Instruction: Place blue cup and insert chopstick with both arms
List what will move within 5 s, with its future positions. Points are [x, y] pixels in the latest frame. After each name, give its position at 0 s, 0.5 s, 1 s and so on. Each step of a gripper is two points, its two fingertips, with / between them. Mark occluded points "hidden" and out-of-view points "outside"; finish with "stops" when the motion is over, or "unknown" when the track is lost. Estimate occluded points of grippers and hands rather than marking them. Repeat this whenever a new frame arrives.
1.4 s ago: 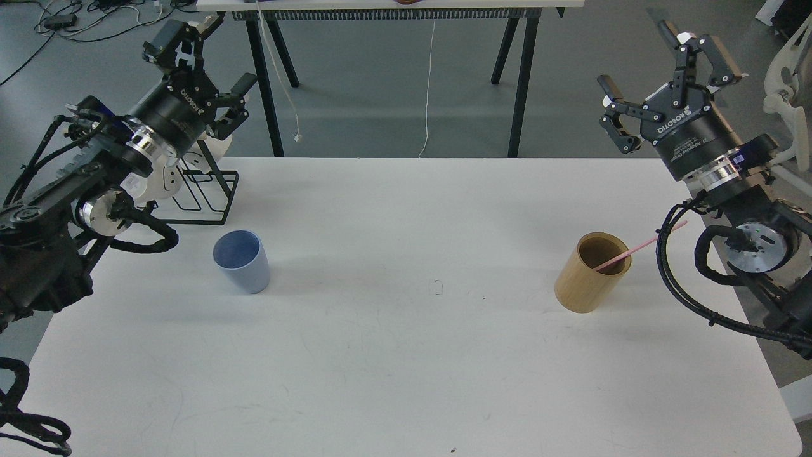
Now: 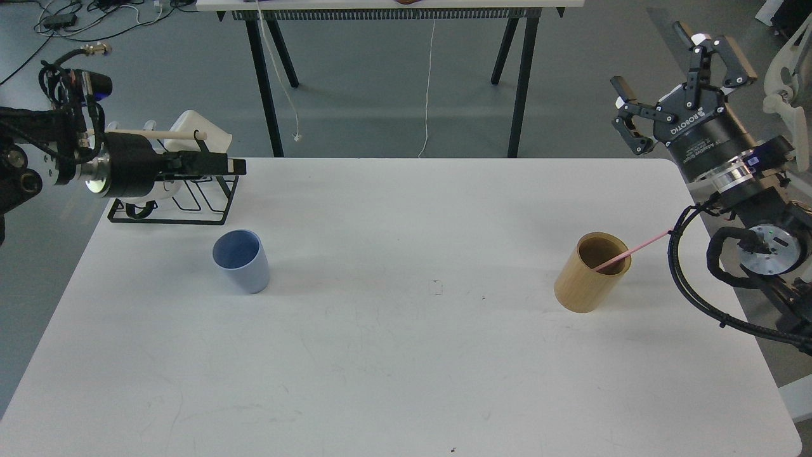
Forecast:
blue cup: [241, 261] [241, 261] [241, 261] [240, 260] [276, 238] [366, 223] [412, 253] [409, 258] [416, 264] stops
robot's left gripper: [235, 176]/[196, 178] [211, 230]/[168, 224] [220, 247]/[188, 242] [221, 246]/[215, 245] [225, 240]/[225, 240] [355, 206]/[355, 206] [399, 230]/[399, 230] [395, 240]/[392, 237] [413, 246]/[398, 235] [412, 205]/[378, 197] [374, 8]/[369, 56]
robot's right gripper: [678, 22]/[618, 73] [677, 27]/[619, 77] [680, 32]/[622, 82] [683, 33]/[625, 83] [691, 34]/[633, 84] outside/[741, 44] outside/[771, 54] outside/[770, 56] outside/[771, 56] outside/[753, 68] [731, 84]/[755, 103]

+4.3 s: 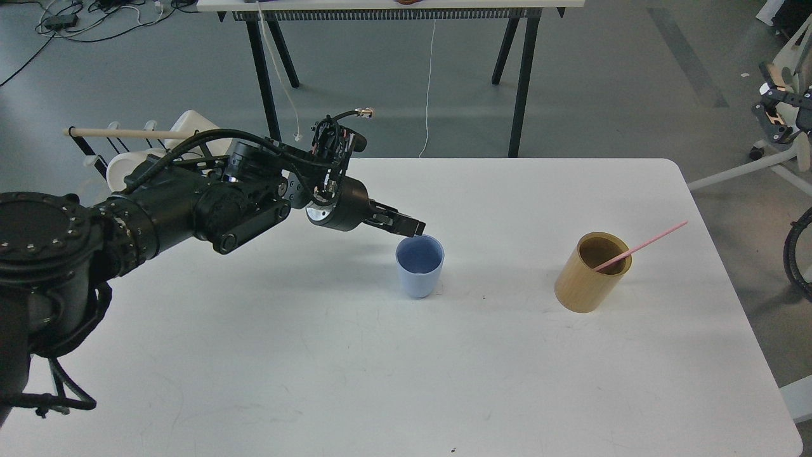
pink chopstick: [628, 253] [628, 253] [628, 253] [628, 253] [638, 245] [653, 210] [595, 166] [515, 154] [456, 183] [442, 213] [439, 238]
robot's left gripper: [419, 231]/[387, 217] [397, 87]/[376, 116] outside/[337, 10] outside/[329, 31] outside/[329, 35] outside/[331, 41] outside/[328, 49] [309, 21]/[323, 73] [302, 29]/[317, 81] [296, 37]/[311, 88] [295, 37]/[311, 88]
robot's right gripper: outside/[772, 57] [737, 55]/[742, 91] [687, 189]/[721, 192] [644, 225]/[657, 227] [654, 229]/[654, 229] [709, 168]/[709, 168] [673, 132]/[673, 132] [538, 120]/[538, 120] [461, 147]/[461, 147] [433, 197]/[447, 184] [422, 180]/[453, 155]

